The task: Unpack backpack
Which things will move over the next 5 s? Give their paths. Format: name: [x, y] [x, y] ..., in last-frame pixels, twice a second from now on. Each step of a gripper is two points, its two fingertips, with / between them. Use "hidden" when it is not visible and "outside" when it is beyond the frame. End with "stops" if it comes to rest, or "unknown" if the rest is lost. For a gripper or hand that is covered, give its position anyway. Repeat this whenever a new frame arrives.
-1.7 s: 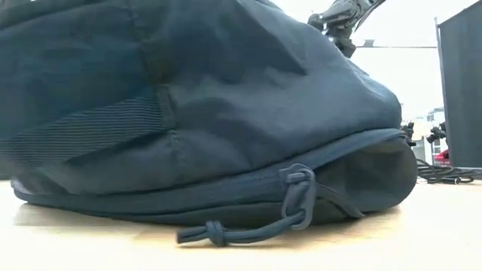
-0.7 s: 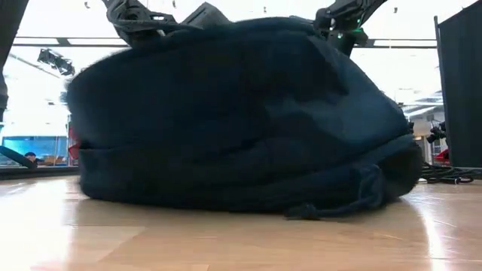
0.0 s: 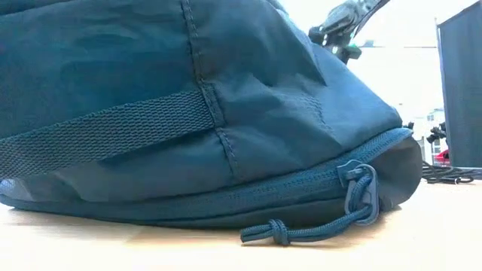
dark navy backpack: [181, 117] [172, 121] [164, 126] [162, 128] [170, 119] [171, 117] [170, 117] [169, 117] stops
robot's left gripper: [255, 105]/[244, 112] [245, 151]/[232, 160] [248, 160]/[235, 170] [247, 149]/[233, 160] [250, 137]/[240, 151] [236, 124]/[224, 135] [211, 138]/[191, 139] [190, 159]/[176, 164] [204, 157]/[191, 162] [203, 161]/[196, 164] [196, 165]/[196, 165]
robot's right gripper: [307, 162]/[307, 162] [293, 179]/[293, 179] [270, 160]/[270, 160] [268, 150]/[268, 150] [245, 105]/[245, 105] [263, 111]/[263, 111] [276, 106]/[276, 106] [277, 107]/[277, 107] [275, 106]/[275, 107] [272, 104]/[272, 105] [271, 104]/[271, 104]

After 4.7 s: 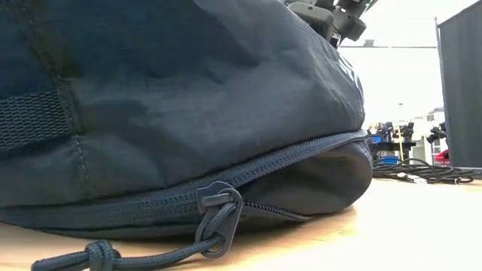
robot's left gripper: [203, 161]/[199, 162] [196, 162]/[196, 162] [194, 138]/[194, 138] [202, 151]/[196, 155] [202, 175]/[191, 180] [201, 175]/[194, 179] [199, 164]/[199, 164] [207, 115]/[207, 115] [213, 90]/[213, 90] [222, 74]/[222, 74] [224, 69]/[224, 69]
robot's right gripper: [272, 104]/[272, 104] [271, 104]/[271, 104] [269, 99]/[269, 100] [267, 97]/[267, 98] [266, 96]/[266, 98] [266, 96]/[266, 98] [266, 96]/[265, 97] [254, 77]/[254, 79] outside [244, 67]/[248, 66] [226, 57]/[256, 57]

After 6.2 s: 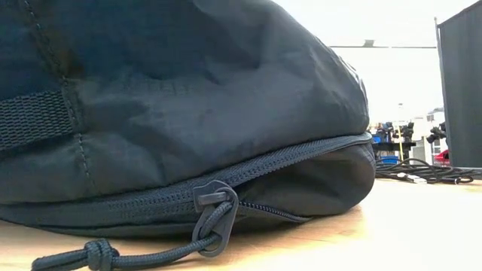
dark navy backpack: [166, 117] [167, 117] [167, 117] [167, 117] [165, 117] [165, 117] [165, 117] [154, 116] stops
black case with colored marks: hidden hidden hidden hidden hidden hidden hidden [197, 23] [211, 30] [273, 58] [313, 91]
robot's left gripper: [232, 37]/[232, 37] outside outside outside outside [235, 8]/[235, 8] [240, 20]/[240, 20] [236, 24]/[232, 24] outside outside [210, 3]/outside
robot's right gripper: outside [304, 30]/[301, 55] [289, 57]/[274, 91] [280, 47]/[254, 85] [274, 59]/[251, 91] [278, 32]/[250, 66] [262, 36]/[247, 56] [242, 56]/[233, 72] [234, 20]/[230, 35] [276, 28]/[285, 28] [324, 71]/[335, 69]

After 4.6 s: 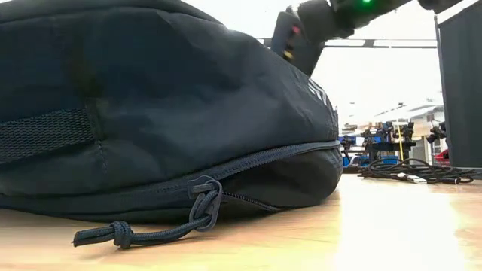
black case with colored marks: [288, 64] [319, 97] [339, 124] [348, 144] [354, 152] stops
black cable bundle: [423, 172] [423, 172] [423, 172] [425, 173] [430, 174] [446, 174] [429, 184] [416, 190] [447, 182] [466, 174] [464, 172]
robot's left gripper: outside [208, 10]/[204, 3] [199, 35]/[195, 30] [199, 32]/[195, 26] [199, 33]/[194, 27] [198, 38]/[193, 33] [198, 37]/[193, 32] [197, 42]/[192, 37] stops
robot's right gripper: [294, 39]/[303, 36] [326, 74]/[337, 73] [342, 110]/[353, 109] [358, 152]/[369, 150] [371, 172]/[394, 166] [428, 173]/[430, 184] [366, 22]/[352, 60] [420, 69]/[414, 81] outside outside [376, 65]/[376, 65]

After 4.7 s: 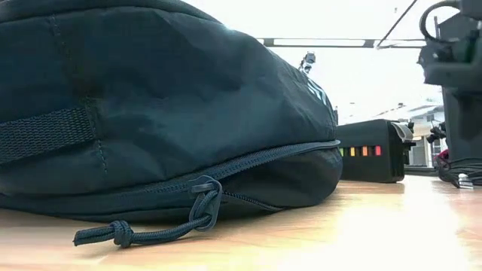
dark navy backpack: [152, 116] [152, 116] [152, 116] [149, 119] [146, 122] [156, 128] [172, 135] [172, 135] [172, 135] [166, 136] [169, 121]
robot's left gripper: [197, 42]/[192, 37] [197, 42]/[192, 37] [185, 82]/[180, 81] [154, 69]/[148, 67] [157, 52]/[151, 49] [159, 48]/[154, 45] [160, 45]/[155, 41] [160, 47]/[155, 44] [160, 50]/[155, 47] [160, 52]/[154, 49] [159, 60]/[154, 58]
robot's right gripper: [466, 136]/[466, 136] outside [201, 74]/[207, 80] [198, 178]/[213, 180] [204, 177]/[207, 178] [203, 98]/[203, 98] [214, 36]/[214, 36] [155, 85]/[166, 96] [156, 176]/[177, 164] [173, 172]/[174, 171] [180, 92]/[180, 92]

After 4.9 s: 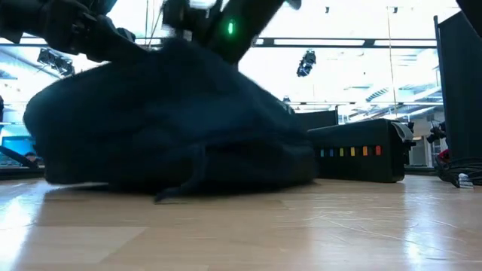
dark navy backpack: [169, 126] [169, 99] [168, 98] [171, 131] [172, 139] [172, 139] [174, 140] [183, 144] stops
robot's left gripper: [158, 59]/[154, 58] [161, 59]/[157, 58] [160, 57]/[155, 55] [167, 57]/[162, 57] [178, 75]/[171, 79] [153, 76]/[134, 70] [161, 127]/[148, 130] [164, 146]/[164, 146] [189, 49]/[189, 49] [164, 70]/[163, 70] [155, 129]/[143, 131]
robot's right gripper: [177, 109]/[177, 109] [194, 44]/[194, 44] [198, 31]/[198, 31] [191, 30]/[191, 30] [183, 46]/[185, 47] [180, 68]/[195, 78] [184, 88]/[198, 96] [181, 85]/[194, 92] [193, 43]/[203, 48] [208, 85]/[215, 83] [191, 107]/[204, 110]

